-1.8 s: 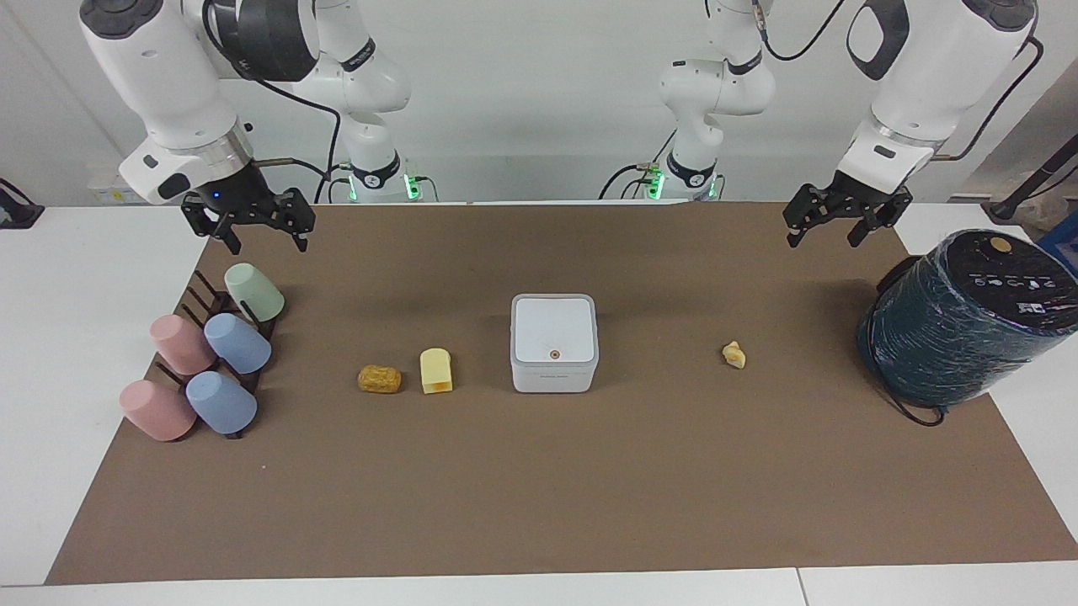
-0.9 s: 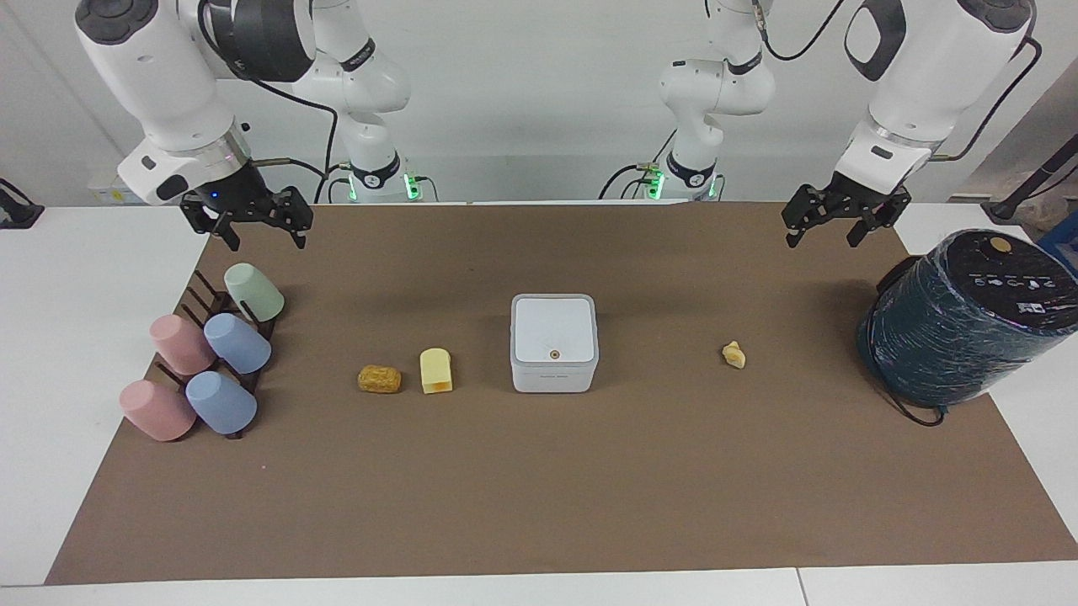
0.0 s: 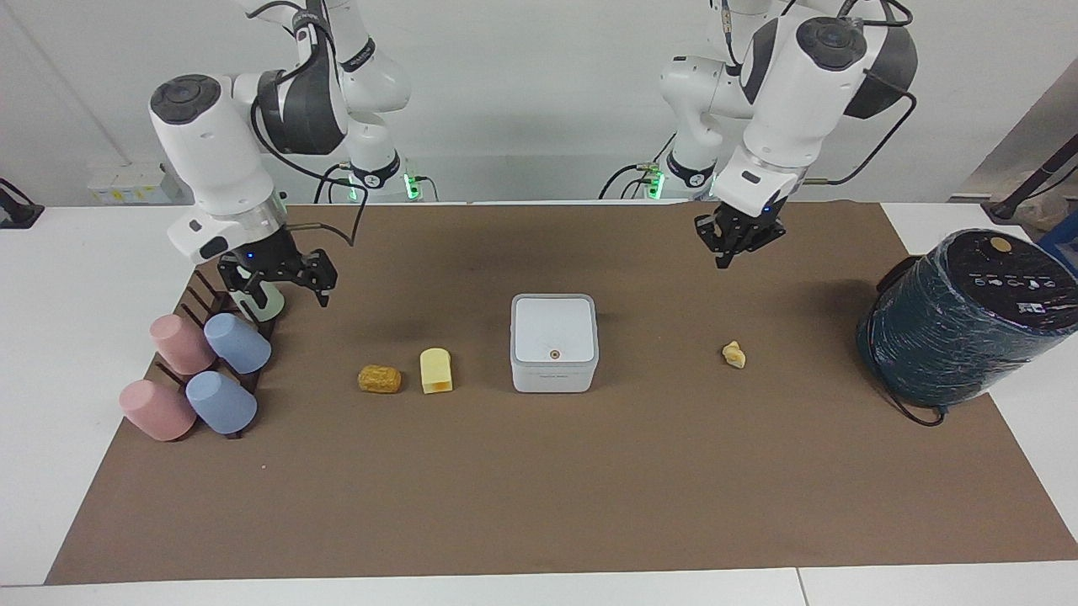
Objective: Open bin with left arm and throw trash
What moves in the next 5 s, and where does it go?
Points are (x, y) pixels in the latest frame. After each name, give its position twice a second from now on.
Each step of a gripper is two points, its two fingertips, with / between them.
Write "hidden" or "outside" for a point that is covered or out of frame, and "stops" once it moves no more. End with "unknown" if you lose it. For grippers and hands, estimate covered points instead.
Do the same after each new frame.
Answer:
white bin lid: (554, 328) (554, 328) (554, 328) (554, 328) (554, 328) (554, 303) (554, 290) stops
golden brown bread piece: (379, 379) (379, 379) (379, 379) (378, 380) (375, 382) (370, 371) (413, 349) (492, 329) (539, 321) (558, 331) (571, 340)
robot's left gripper: (725, 264)/(726, 264) (644, 302)/(645, 302) (594, 311)/(595, 311) (563, 334)/(563, 334) (555, 341)/(555, 340) (605, 320)/(606, 319) (692, 330)/(693, 330) (744, 349)/(767, 346) (734, 344)/(777, 341) (728, 351)/(765, 349) (724, 363)/(752, 361)
robot's right gripper: (264, 303)/(321, 301) (314, 359)/(365, 356) (346, 378)/(394, 372) (353, 387)/(400, 381) (359, 393)/(397, 387) (353, 382)/(392, 378) (396, 359)/(439, 356) (485, 335)/(526, 327) (528, 332)/(567, 322) (523, 331)/(571, 319) (471, 356)/(521, 349)

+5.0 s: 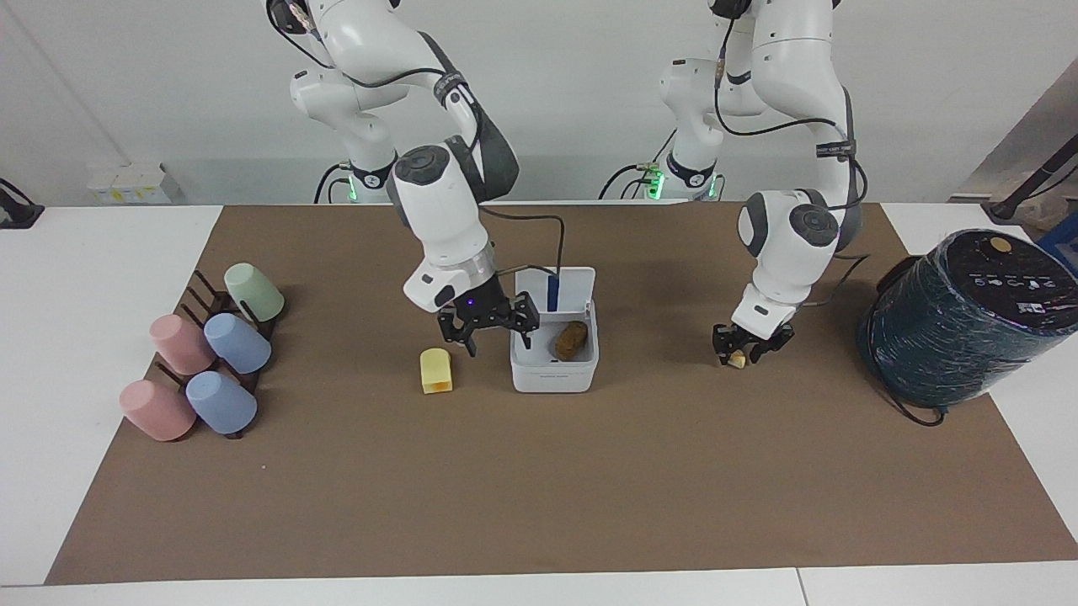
pale yellow curved piece: (436, 370) (436, 370) (436, 370) (436, 372) (432, 371) (421, 362) (450, 347) (509, 334) (546, 327) (534, 325) (538, 346)
small yellowish scrap: (736, 355) (738, 357) (725, 357) (664, 337) (595, 328) hidden hidden hidden hidden hidden hidden
robot's left gripper: (724, 363)/(752, 361) (730, 364)/(740, 364) (723, 363)/(726, 362) (673, 342)/(677, 342) (576, 325)/(581, 324) (549, 328)/(580, 325) (621, 332)/(669, 323) (759, 321)/(812, 315) (820, 265)/(875, 260) (812, 240)/(868, 238) (805, 240)/(861, 238)
robot's right gripper: (475, 354)/(525, 347) (416, 374)/(465, 369) (412, 376)/(458, 365) (423, 376)/(451, 367) (433, 373)/(439, 371) (415, 365)/(421, 364) (447, 344)/(454, 343) (514, 330)/(521, 328) (543, 328)/(554, 325) (524, 328)/(570, 316) (531, 323)/(579, 309)

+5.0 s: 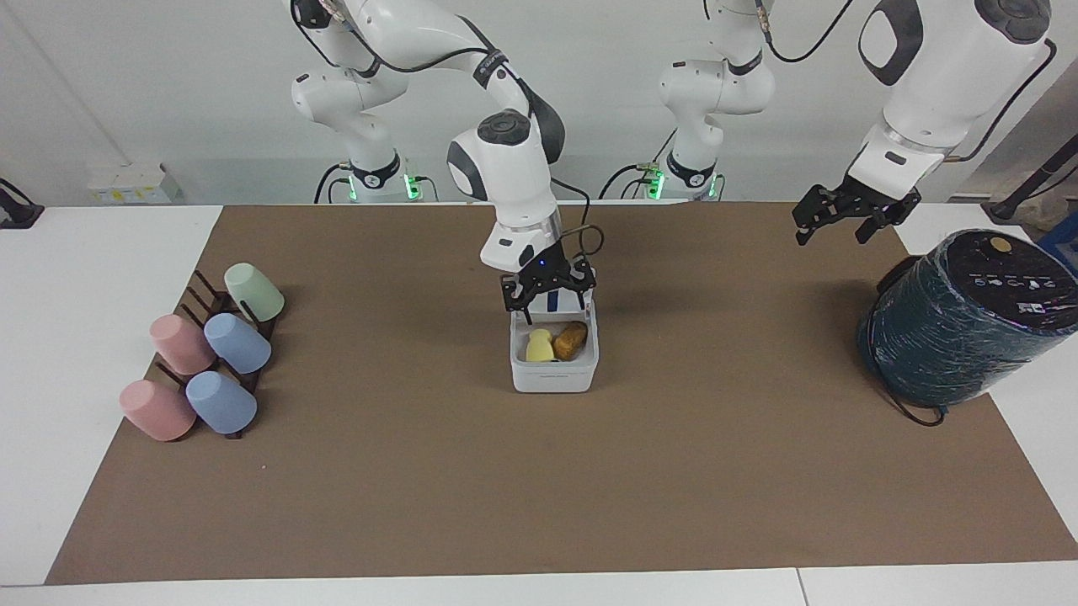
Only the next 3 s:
robot's right gripper: (531, 322)/(579, 309) (484, 326)/(536, 317) (374, 327)/(430, 326) (283, 287)/(338, 293) (239, 252)/(296, 261) (252, 244)/(310, 252) (256, 237)/(313, 245)

